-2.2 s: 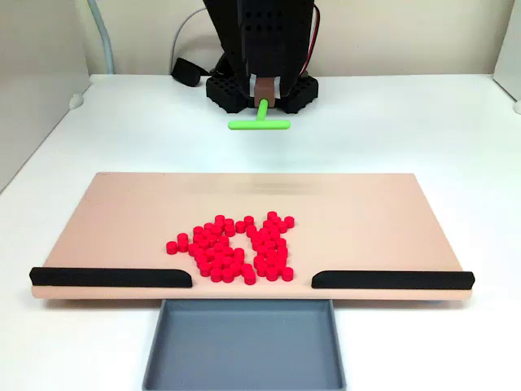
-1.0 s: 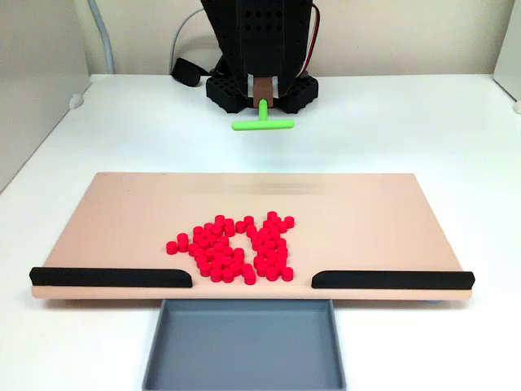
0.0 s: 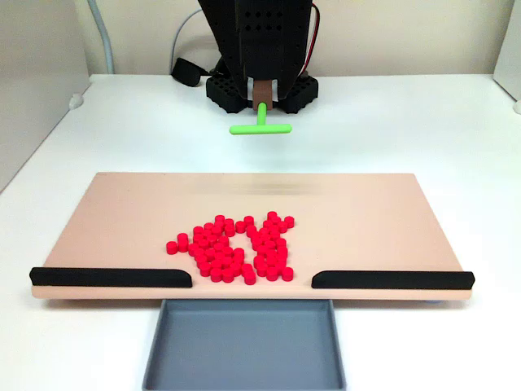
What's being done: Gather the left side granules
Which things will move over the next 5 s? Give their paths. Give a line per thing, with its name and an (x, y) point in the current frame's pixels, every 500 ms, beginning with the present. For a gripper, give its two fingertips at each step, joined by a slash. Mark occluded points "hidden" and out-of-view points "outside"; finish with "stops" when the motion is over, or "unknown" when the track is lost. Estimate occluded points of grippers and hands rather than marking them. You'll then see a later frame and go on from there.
green T-shaped pusher with brown handle: (261, 112) (260, 108) (255, 99) (275, 108) (309, 119) (338, 129) (341, 139) (342, 149) (349, 164) (353, 183) (352, 198)
gripper: (273, 96)/(259, 96) (273, 95)/(259, 94) (277, 88)/(263, 86) (300, 90)/(287, 87) (344, 110)/(332, 106) (369, 119)/(360, 113) (380, 131)/(371, 124) (376, 145)/(370, 139) (389, 165)/(384, 158) (391, 187)/(387, 179) (389, 203)/(386, 194)

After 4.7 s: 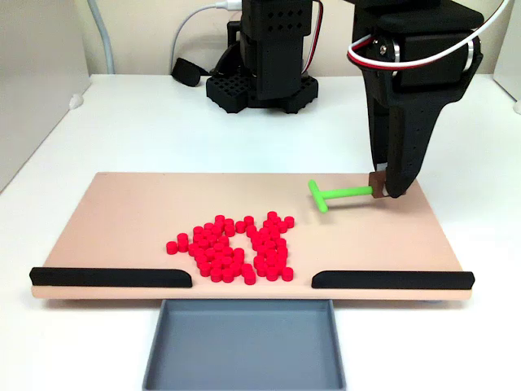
green T-shaped pusher with brown handle: (353, 191) (352, 202) (347, 210) (338, 214) (326, 216) (316, 218) (315, 218) (343, 196) (334, 158) (294, 127) (265, 124)
gripper: (389, 194)/(385, 186) (387, 206)/(384, 197) (384, 218)/(381, 209) (371, 223)/(369, 214) (357, 226)/(355, 216) (347, 227)/(345, 217) (346, 227)/(344, 218) (373, 218)/(369, 209) (397, 144)/(388, 139) (311, 116)/(296, 114) (286, 110)/(271, 110)

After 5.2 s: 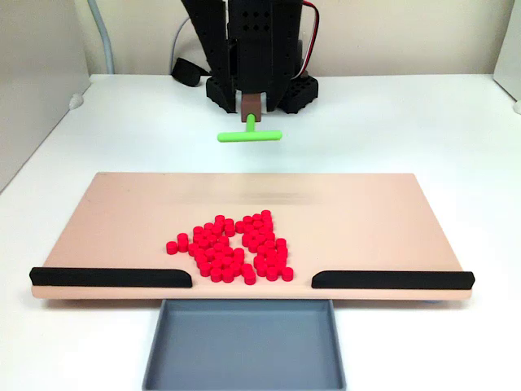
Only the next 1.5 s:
green T-shaped pusher with brown handle: (251, 121) (257, 136) (266, 143) (271, 144)
gripper: (264, 111)/(249, 110) (272, 121)/(258, 120) (277, 129)/(262, 128) (286, 129)/(271, 129)

